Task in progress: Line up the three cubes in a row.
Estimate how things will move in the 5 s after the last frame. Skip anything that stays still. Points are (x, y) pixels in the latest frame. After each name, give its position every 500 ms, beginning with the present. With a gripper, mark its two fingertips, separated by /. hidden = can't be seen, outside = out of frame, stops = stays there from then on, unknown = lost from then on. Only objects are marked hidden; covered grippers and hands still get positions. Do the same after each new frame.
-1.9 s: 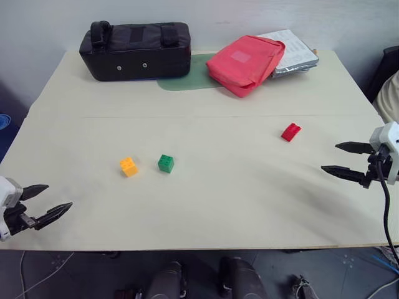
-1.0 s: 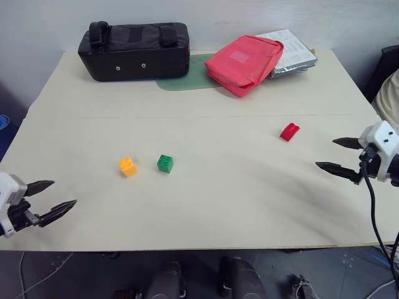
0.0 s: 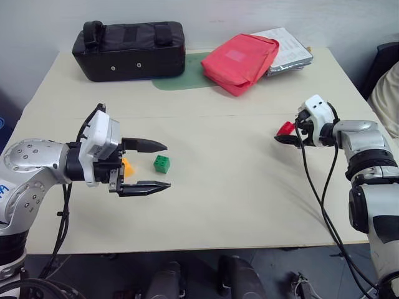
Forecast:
red cube: (286, 130) (283, 131) (267, 169) (253, 204) (251, 212) stops
green cube: (166, 164) (166, 164) (166, 164) (166, 164) (166, 164) (166, 164) (166, 164) (166, 164) (166, 164) (173, 169) (184, 184)
left gripper: (168, 148)/(171, 184) (169, 142)/(173, 179) (175, 157)/(175, 195) (183, 174)/(176, 214) (184, 175)/(177, 215) (135, 180)/(142, 212) (109, 175)/(122, 204) (150, 152)/(150, 179) (173, 148)/(167, 174) (184, 164)/(179, 181) (194, 183)/(190, 196)
right gripper: (292, 123)/(274, 138) (286, 125)/(277, 134) (269, 159)/(268, 172) (252, 194)/(255, 211) (248, 197)/(253, 223) (261, 172)/(266, 205) (261, 155)/(265, 189) (259, 160)/(260, 196) (262, 163)/(260, 201) (265, 169)/(262, 207) (266, 186)/(267, 224)

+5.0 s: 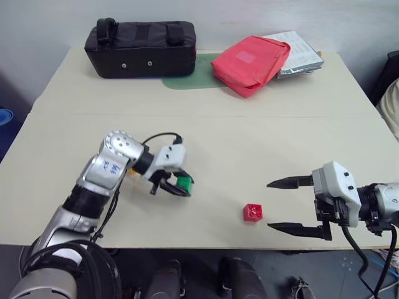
green cube: (184, 184) (196, 194) (207, 203) (209, 206) stops
yellow cube: (130, 166) (130, 166) (130, 166) (130, 166) (130, 166) (130, 166) (130, 166) (130, 166) (131, 166) (139, 185) (147, 200)
left gripper: (194, 183)/(190, 196) (204, 190)/(202, 204) (214, 198)/(214, 212) (217, 193)/(215, 223) (200, 158)/(202, 189) (163, 145)/(170, 172) (140, 148)/(150, 171) (126, 151)/(138, 170) (134, 157)/(143, 172) (147, 180)/(147, 194) (158, 196)/(155, 211)
right gripper: (266, 186)/(267, 224) (268, 190)/(269, 229) (269, 195)/(272, 234) (267, 195)/(270, 234) (265, 180)/(266, 218) (267, 175)/(269, 211) (274, 180)/(276, 216) (281, 184)/(283, 220) (283, 180)/(282, 216) (283, 191)/(284, 228) (280, 192)/(279, 229)

